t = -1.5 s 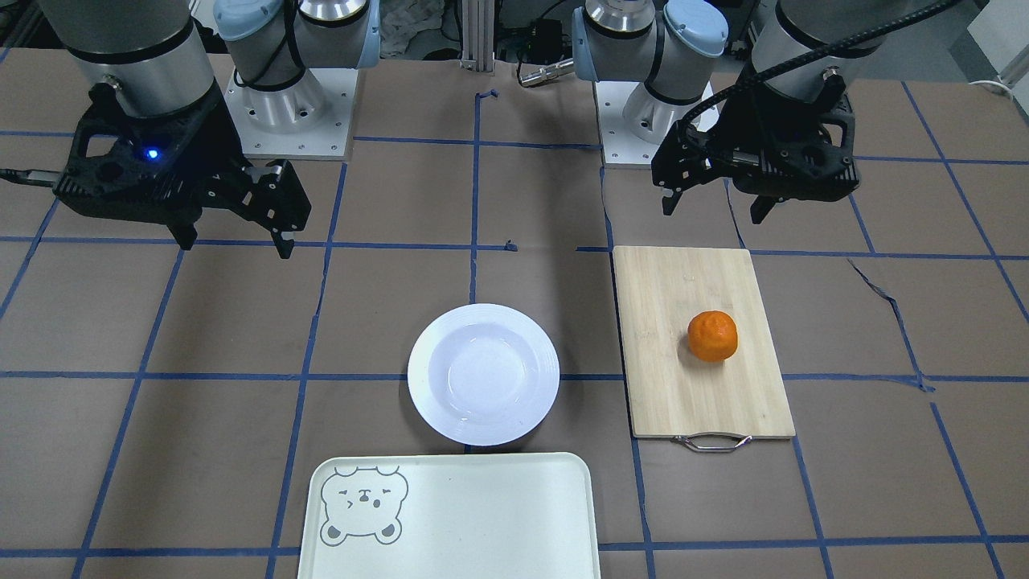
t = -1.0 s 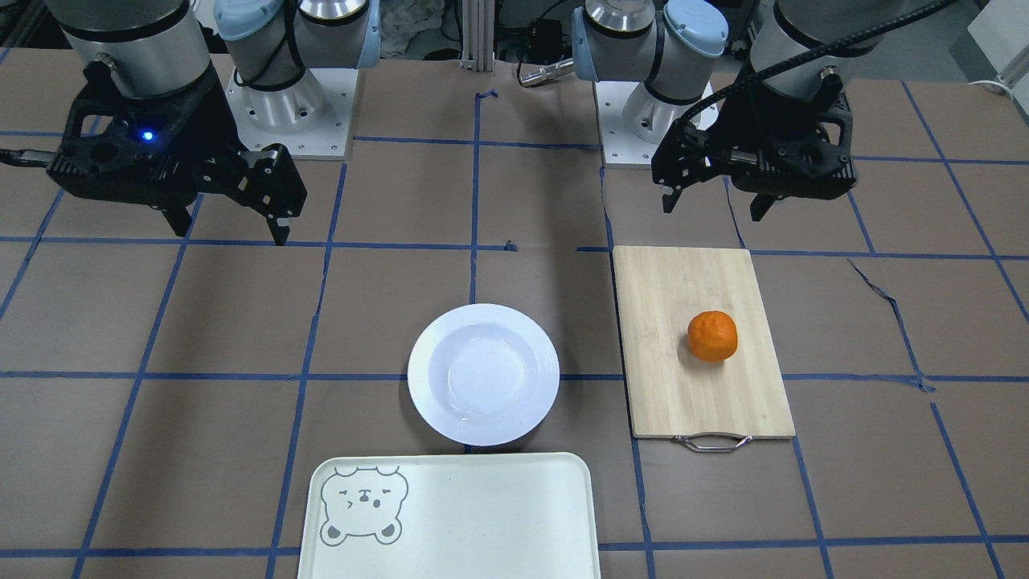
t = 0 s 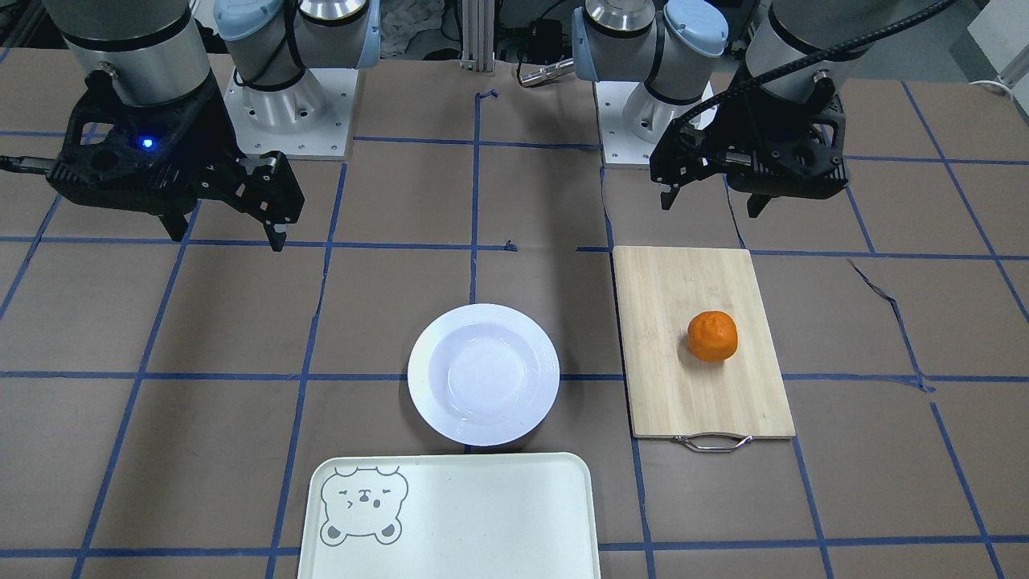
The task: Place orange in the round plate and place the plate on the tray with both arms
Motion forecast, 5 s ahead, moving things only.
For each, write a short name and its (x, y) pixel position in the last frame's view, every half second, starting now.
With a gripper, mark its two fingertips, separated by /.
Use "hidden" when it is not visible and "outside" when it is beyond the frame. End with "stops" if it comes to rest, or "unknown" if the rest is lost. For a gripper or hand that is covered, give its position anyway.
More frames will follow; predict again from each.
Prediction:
orange: (712, 336) (712, 336) (712, 336) (712, 336) (712, 336) (712, 336) (713, 335) (711, 335) (679, 354) (602, 367) (508, 365)
robot's left gripper: (744, 209)/(667, 202) (739, 206)/(664, 200) (748, 210)/(674, 206) (787, 233)/(717, 233) (808, 279)/(749, 281) (772, 308)/(720, 311) (751, 329)/(703, 334) (738, 337)/(702, 340) (746, 356)/(707, 362) (629, 369)/(588, 378) (520, 365)/(479, 372)
robot's right gripper: (278, 245)/(187, 236) (278, 242)/(187, 233) (274, 231)/(182, 224) (270, 211)/(173, 213) (290, 217)/(196, 222) (265, 236)/(173, 238) (255, 244)/(164, 242) (257, 254)/(167, 251) stops

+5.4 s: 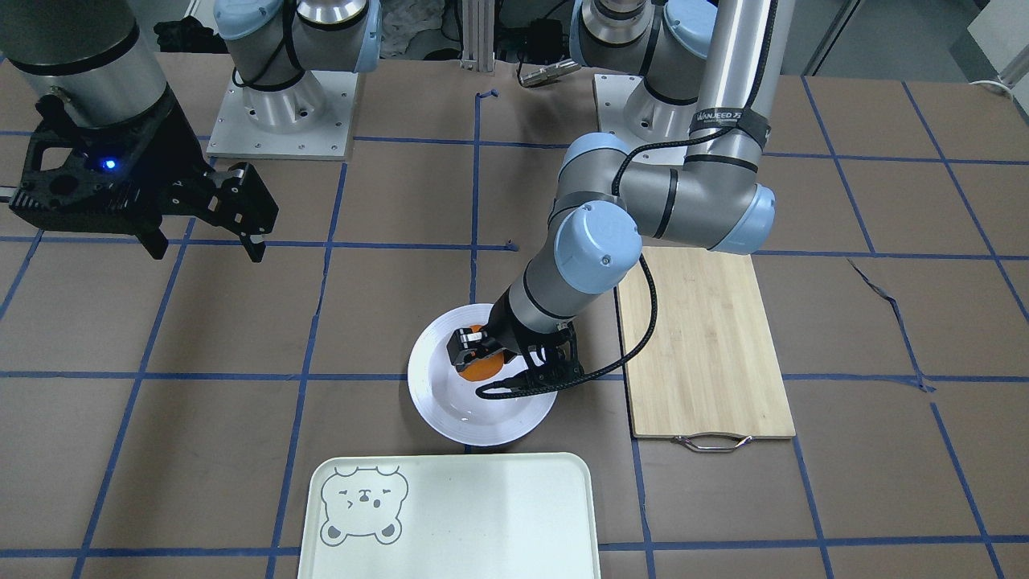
orange: (478, 354) (484, 358) (491, 363) (495, 365) stops
robot's left gripper: (505, 353)/(464, 361) (537, 365)/(481, 375) (633, 373)/(572, 380) (738, 335)/(675, 346) (808, 253)/(739, 271) (799, 241)/(730, 256) (777, 238)/(706, 241) (769, 236)/(699, 237) stops
robot's right gripper: (257, 256)/(168, 253) (263, 260)/(175, 258) (273, 279)/(189, 278) (314, 313)/(242, 313) (386, 342)/(329, 351) (425, 351)/(374, 360) (448, 359)/(400, 361) (462, 360)/(418, 359) stops

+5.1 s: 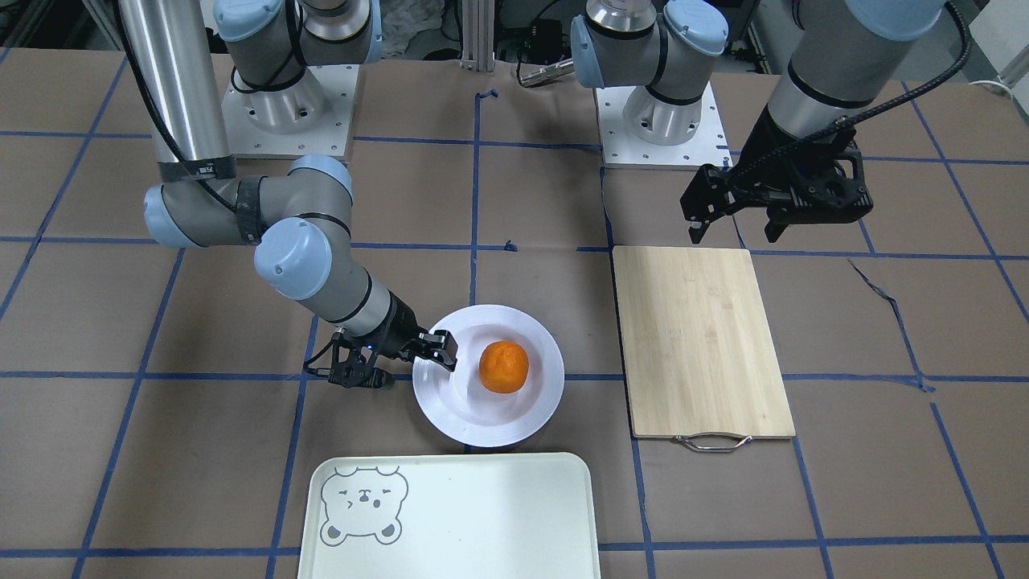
orange: (503, 367) (511, 368) (512, 377) (513, 387) (506, 398) (493, 407) (480, 416) (485, 457) (492, 500) (490, 536) (487, 556)
white round plate: (487, 375) (493, 376) (488, 382) (481, 387) (474, 395) (460, 403) (444, 411) (446, 448) (449, 487) (450, 524) (456, 546)
robot's right gripper: (456, 365)/(425, 363) (448, 365)/(435, 364) (444, 367)/(440, 367) (439, 374)/(436, 374) (431, 380)/(428, 379) (421, 386)/(419, 386) (414, 388)/(412, 388) (420, 389)/(418, 389) (412, 465)/(410, 465) (410, 546)/(408, 546) (415, 527)/(412, 526)

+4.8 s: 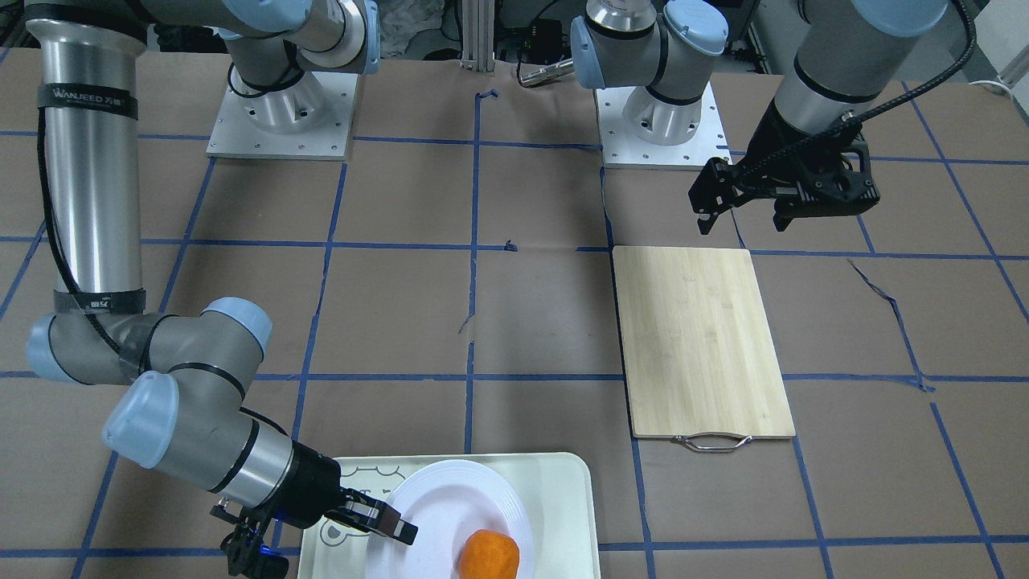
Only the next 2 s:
orange: (489, 558) (484, 553) (477, 549) (468, 545) (463, 542)
robot's right gripper: (414, 537)/(412, 536) (410, 524)/(390, 517) (349, 512)/(290, 504) (307, 357)/(221, 355) (297, 273)/(209, 271)

